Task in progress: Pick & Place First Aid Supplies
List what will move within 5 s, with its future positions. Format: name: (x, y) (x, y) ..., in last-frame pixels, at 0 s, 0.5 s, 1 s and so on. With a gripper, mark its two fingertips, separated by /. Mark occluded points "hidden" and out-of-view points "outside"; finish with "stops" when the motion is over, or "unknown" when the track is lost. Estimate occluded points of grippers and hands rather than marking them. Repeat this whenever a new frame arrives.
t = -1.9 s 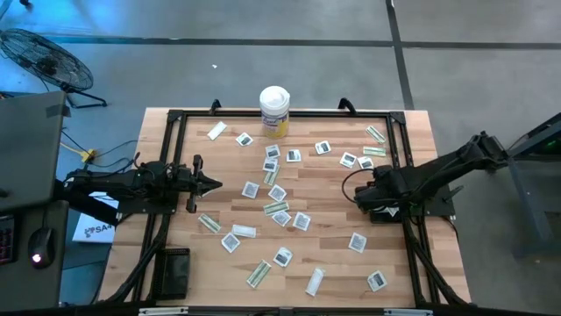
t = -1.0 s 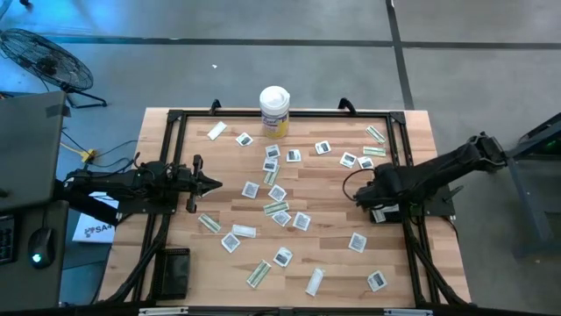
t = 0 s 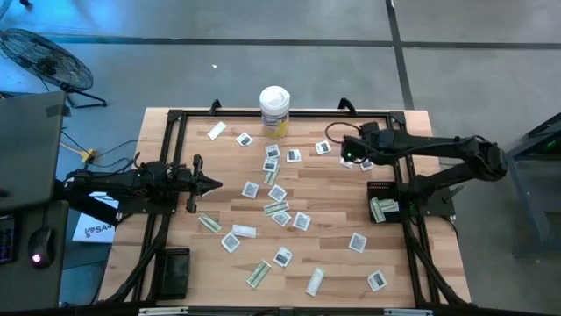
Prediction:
robot's right gripper: (362, 143)/(370, 142) (364, 131)/(372, 130) (363, 144)/(374, 146) (364, 150)/(373, 151) (344, 148)/(352, 149) (358, 143)/(366, 144) (361, 146)/(365, 147) (362, 147)/(363, 147) (357, 153)/(357, 153) (379, 184)/(379, 184) (387, 191)/(387, 191)

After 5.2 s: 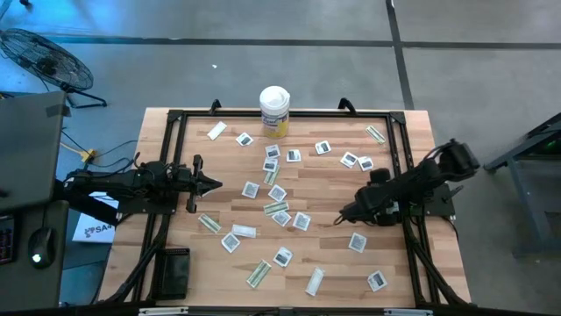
robot's right gripper: (388, 193)/(388, 193) (386, 202)/(385, 196) (394, 208)/(394, 202) (390, 206)/(389, 200) (394, 207)/(393, 201) (383, 207)/(382, 201) (394, 210)/(393, 203) (395, 199)/(393, 193) (395, 214)/(394, 208) (390, 196)/(389, 190) (375, 177)/(376, 170)

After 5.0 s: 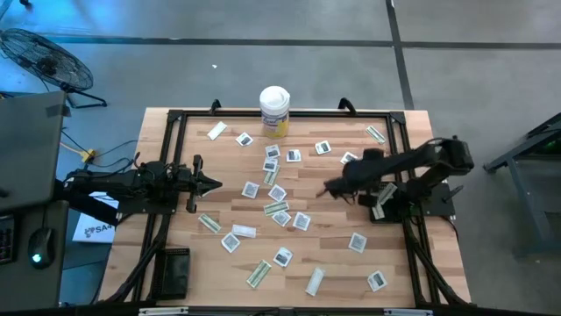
green-printed bandage strip: (375, 134) (375, 134) (375, 134) (375, 134) (375, 134) hidden hidden hidden hidden (357, 176) hidden
robot's right gripper: (375, 177)/(376, 170) (365, 144)/(371, 142) (372, 138)/(377, 140) (380, 135)/(384, 137) (376, 140)/(379, 141) (355, 145)/(359, 146) (356, 144)/(362, 146) (357, 147)/(360, 148) (356, 149)/(356, 149) (348, 154)/(348, 154) (370, 184)/(370, 184)

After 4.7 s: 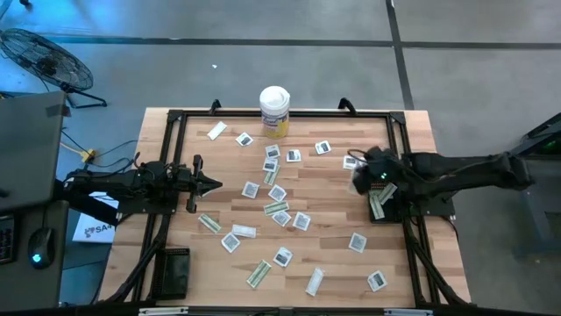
green-printed bandage strip: (358, 183) hidden (382, 208) stops
green-printed bandage strip: (276, 208) (276, 208) (276, 208) (276, 208) (276, 208) (276, 208) (276, 208) (277, 208) (284, 207) (292, 206) (292, 206)
robot's right gripper: (356, 171)/(356, 171) (381, 189)/(381, 189) (381, 192)/(383, 190) (372, 192)/(375, 188) (299, 202)/(301, 197) (280, 203)/(284, 200) (282, 205)/(286, 202) (285, 206)/(287, 205) (286, 206)/(286, 206) (302, 199)/(302, 199) (300, 205)/(305, 202)

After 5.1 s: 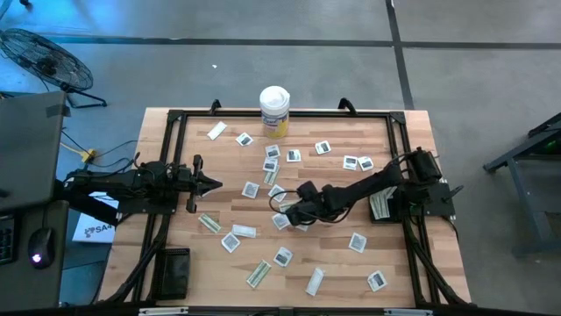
green-printed bandage strip: (292, 206) (291, 206) (291, 207) hidden hidden hidden hidden (379, 208) stops
robot's right gripper: (300, 203)/(305, 200) (300, 203)/(304, 200) (298, 203)/(301, 200) (302, 199)/(303, 199) (347, 194)/(347, 194) (382, 189)/(382, 189) (380, 195)/(380, 192) (327, 192)/(329, 185) (312, 173)/(314, 169) (308, 159)/(310, 155) (304, 166)/(305, 163)

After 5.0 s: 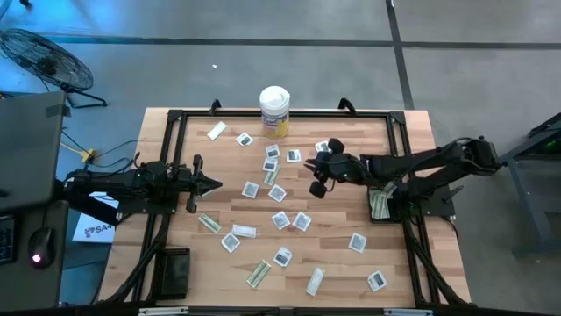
robot's right gripper: (304, 166)/(305, 163) (306, 183)/(306, 181) (306, 176)/(307, 174) (305, 168)/(306, 167) (317, 157)/(318, 156) (314, 163)/(318, 157) (315, 155)/(319, 150) (318, 151)/(321, 148) (319, 151)/(320, 150) (315, 159)/(315, 159) (320, 156)/(322, 152)

